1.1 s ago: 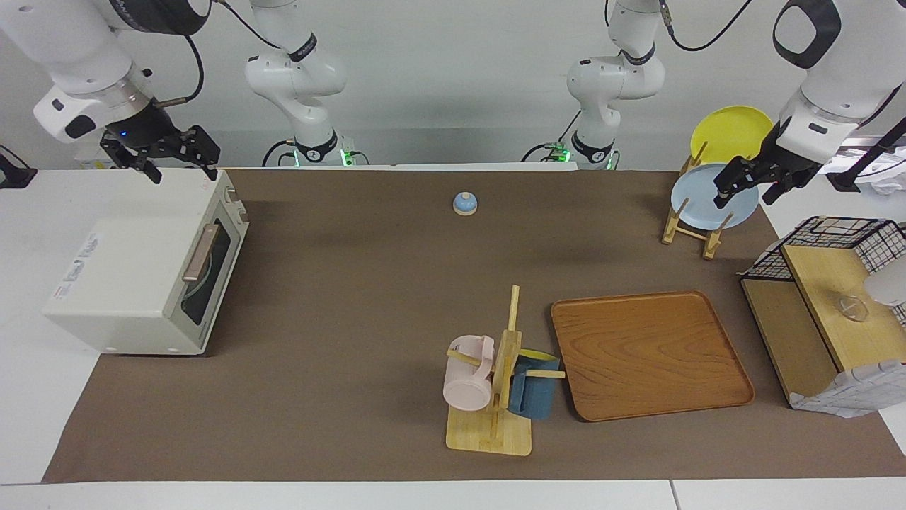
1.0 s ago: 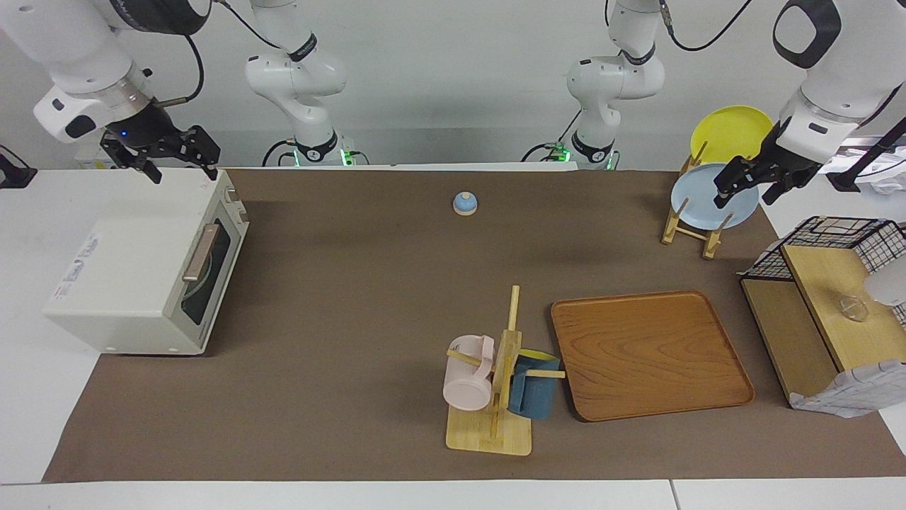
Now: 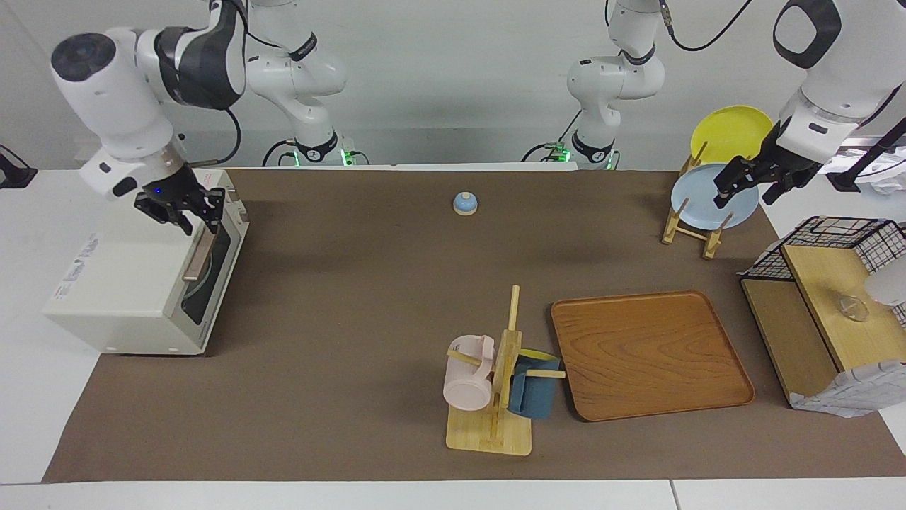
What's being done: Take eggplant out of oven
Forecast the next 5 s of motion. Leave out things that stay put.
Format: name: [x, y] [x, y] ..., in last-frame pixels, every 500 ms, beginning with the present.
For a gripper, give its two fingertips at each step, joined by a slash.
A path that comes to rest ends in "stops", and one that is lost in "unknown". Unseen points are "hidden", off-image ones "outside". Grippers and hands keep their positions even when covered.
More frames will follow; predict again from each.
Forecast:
toaster oven door: [210, 269] [211, 271] [226, 282] [256, 293] stops
pale green plate: hidden hidden [193, 273] [210, 273] [210, 274] [211, 276] [211, 278] [240, 281] [357, 273] [447, 278] [464, 283]
dark eggplant: hidden hidden hidden [198, 278] [198, 278] [198, 278] [198, 279] [224, 280] [339, 272] [433, 273] [455, 274]
robot's right gripper: [190, 233]/[214, 231] [201, 247]/[201, 247] [255, 271]/[255, 271] [295, 309]/[295, 309] [295, 293]/[313, 291] [240, 270]/[262, 271] [237, 275]/[254, 275] [266, 276]/[267, 276] [398, 263]/[399, 263] [495, 276]/[497, 276] [497, 277]/[517, 280]

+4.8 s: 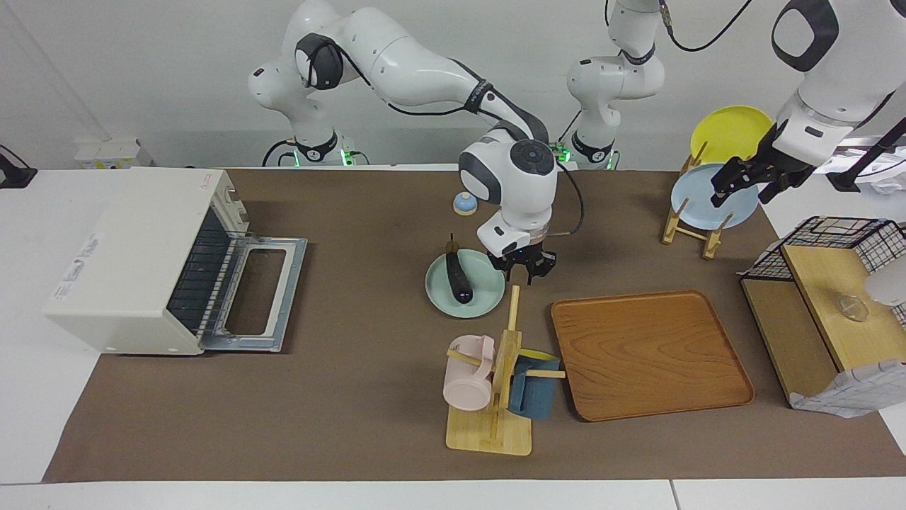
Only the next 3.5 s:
toaster oven door: [256, 293] [256, 293] [256, 293] [255, 293] [250, 291] [230, 281] [210, 269] [210, 269]
dark eggplant: [457, 273] [450, 276] [452, 277] [470, 282] [517, 293] [587, 314] [653, 337] [668, 343]
robot's left gripper: [719, 203]/[763, 199] [611, 247]/[648, 241] [463, 273]/[497, 268] [446, 295]/[475, 289] [465, 295]/[481, 290] [600, 330]/[618, 325] [643, 346]/[666, 343] [675, 324]/[722, 311]
robot's right gripper: [509, 280]/[528, 284] [378, 261]/[399, 263] [305, 284]/[308, 285] [306, 294]/[308, 294] [295, 296]/[297, 296] [241, 259]/[241, 259] [186, 224]/[214, 223] [151, 153]/[206, 150]

